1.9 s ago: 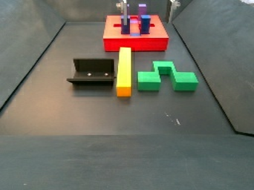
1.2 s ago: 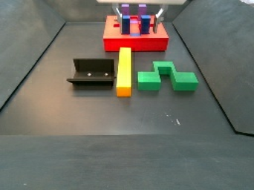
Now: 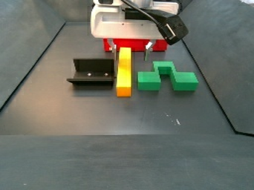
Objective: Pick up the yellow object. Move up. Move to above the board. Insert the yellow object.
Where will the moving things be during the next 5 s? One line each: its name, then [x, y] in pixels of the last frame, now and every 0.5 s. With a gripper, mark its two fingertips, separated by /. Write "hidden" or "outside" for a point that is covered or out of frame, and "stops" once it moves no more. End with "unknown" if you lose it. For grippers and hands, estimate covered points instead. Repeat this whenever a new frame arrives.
yellow bar: [124, 71] [124, 71] [124, 71] [124, 71] [124, 71] [124, 71] [125, 72] [134, 72] [134, 71] [135, 69] hidden
gripper: [116, 58]/[143, 59] [117, 60]/[145, 61] [116, 62]/[143, 63] [117, 64]/[144, 65] [117, 67]/[143, 68] [117, 68]/[144, 68] [118, 71]/[144, 72] [126, 72]/[137, 72] [126, 71]/[137, 72] [128, 69]/[139, 69] [129, 57]/[141, 58]

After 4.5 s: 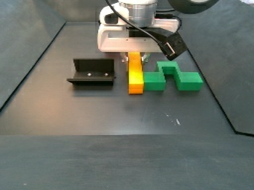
yellow bar: [135, 69] hidden hidden hidden hidden hidden hidden hidden [135, 1] [135, 5] [135, 8]
gripper: [128, 69]/[139, 69] [129, 57]/[141, 58] [129, 18]/[144, 19] outside outside outside outside outside outside [129, 6]/[138, 6] [129, 7]/[139, 8]

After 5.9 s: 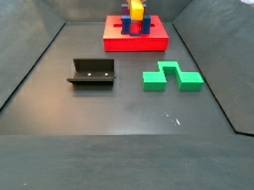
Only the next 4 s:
yellow bar: [136, 8] [134, 9] [135, 10] [137, 11] [137, 12] [136, 15] [136, 19] [135, 21] [135, 23]
gripper: [129, 8]/[138, 9] [127, 8]/[137, 9] [128, 9]/[137, 9] [130, 10]/[139, 10] [130, 12]/[140, 12] [130, 16]/[139, 16] [130, 21]/[139, 21] [130, 23]/[139, 23] [129, 24]/[138, 24]

